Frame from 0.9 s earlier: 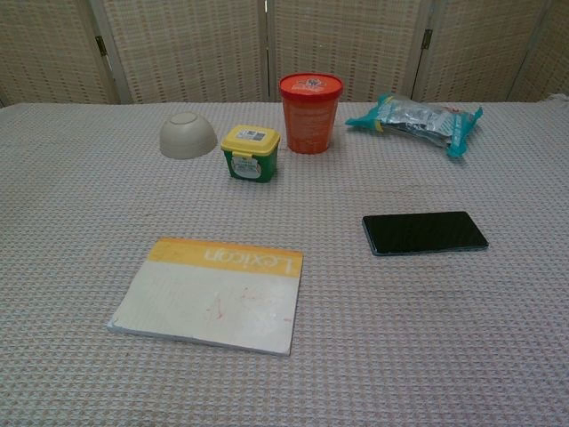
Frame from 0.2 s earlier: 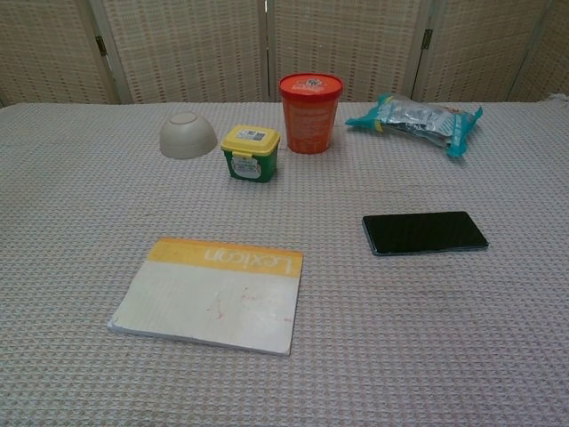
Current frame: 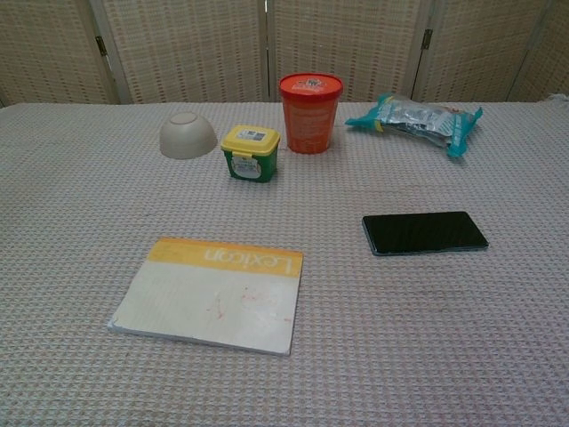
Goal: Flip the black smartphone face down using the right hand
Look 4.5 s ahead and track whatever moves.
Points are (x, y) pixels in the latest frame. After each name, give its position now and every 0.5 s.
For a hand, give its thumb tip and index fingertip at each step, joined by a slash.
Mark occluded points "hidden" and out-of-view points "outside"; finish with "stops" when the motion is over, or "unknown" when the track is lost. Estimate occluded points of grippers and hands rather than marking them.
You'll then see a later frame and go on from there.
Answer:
smartphone with black screen and blue back: (424, 233) (424, 233) (424, 233) (424, 233) (423, 232) (421, 225) (420, 223) (415, 221) stops
right robot hand: outside outside (449, 250)/(415, 197) (438, 255)/(404, 205) (431, 253)/(400, 209) (425, 237)/(400, 213) (426, 222)/(403, 210) (432, 195)/(410, 178) (435, 181)/(413, 161) outside

